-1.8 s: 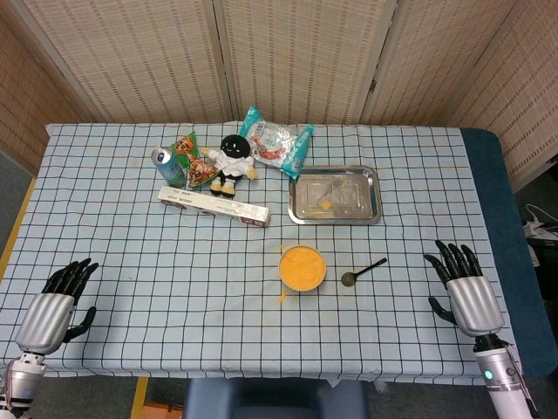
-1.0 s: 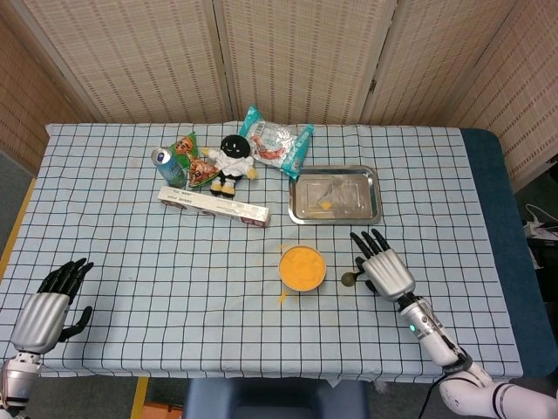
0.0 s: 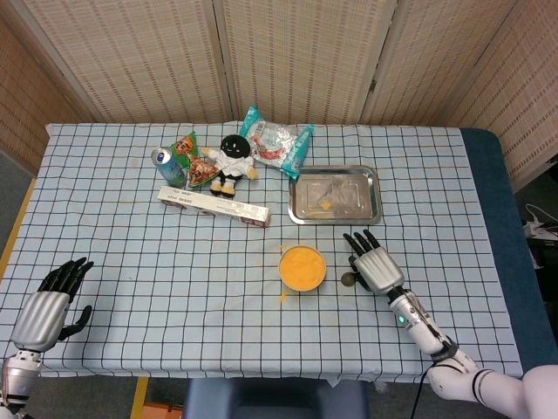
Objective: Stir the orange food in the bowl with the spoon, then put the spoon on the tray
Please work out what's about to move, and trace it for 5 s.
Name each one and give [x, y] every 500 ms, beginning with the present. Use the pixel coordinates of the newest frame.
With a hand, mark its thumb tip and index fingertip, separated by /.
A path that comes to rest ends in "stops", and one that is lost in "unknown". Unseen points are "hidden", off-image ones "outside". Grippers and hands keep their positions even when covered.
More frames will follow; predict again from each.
black long-handled spoon: [362, 272] [362, 272] [360, 267] [339, 259] [317, 258] [309, 259] stops
right robot hand: [358, 276]/[354, 265] [358, 275]/[355, 265] [355, 270]/[351, 261] [333, 262]/[329, 253] [316, 261]/[309, 251] [322, 257]/[314, 247] [333, 250]/[328, 240] stops

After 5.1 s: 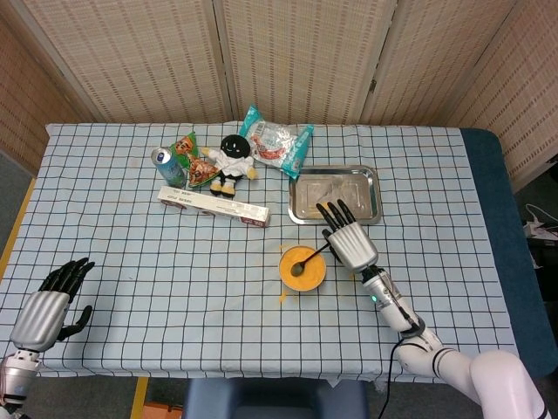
black long-handled spoon: [310, 258] [307, 257] [309, 263] [318, 254] [309, 251] [311, 260] [315, 256] [311, 253] [311, 258] [313, 263] [322, 267]
right robot hand: [330, 247]/[327, 237] [330, 248]/[326, 239] [332, 253]/[328, 244] [344, 249]/[340, 239] [335, 245]/[331, 237] [337, 254]/[331, 246] [341, 250]/[336, 242] [334, 245]/[329, 238] [328, 250]/[323, 244] [333, 253]/[327, 247] [342, 257]/[337, 251]

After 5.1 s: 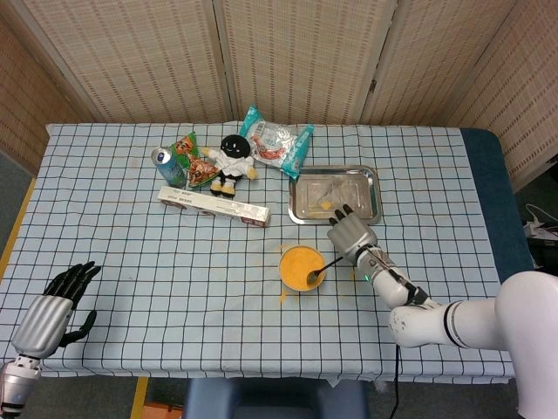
black long-handled spoon: [324, 268] [318, 270] [307, 256] [313, 258] [329, 267] [319, 264] [308, 257] [301, 248] [305, 254] [316, 258] [313, 231]
right robot hand: [344, 258]/[339, 251] [335, 259]/[330, 253] [320, 247]/[315, 241] [334, 250]/[329, 244] [350, 257]/[345, 251] [336, 254]/[330, 248] [325, 246]/[320, 240] [323, 238]/[318, 231] [326, 244]/[320, 237] [336, 250]/[330, 243] [339, 227]/[335, 219]

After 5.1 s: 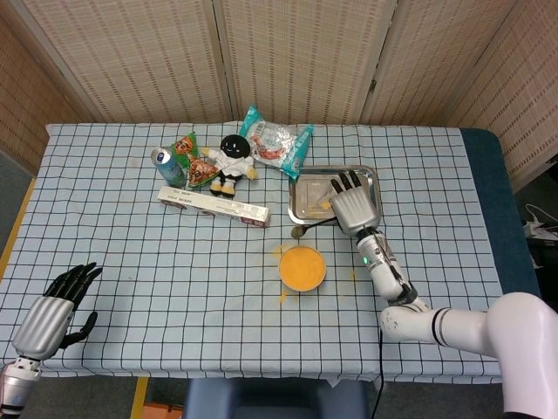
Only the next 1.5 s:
black long-handled spoon: [313, 226] [323, 206] [320, 212] [320, 212]
left robot hand: [95, 312]/[102, 269] [93, 310]/[100, 265] [95, 310]/[102, 266] [87, 304]/[92, 259]
right robot hand: [340, 223]/[336, 214] [338, 211]/[342, 200] [340, 216]/[337, 204] [364, 249]/[354, 207]

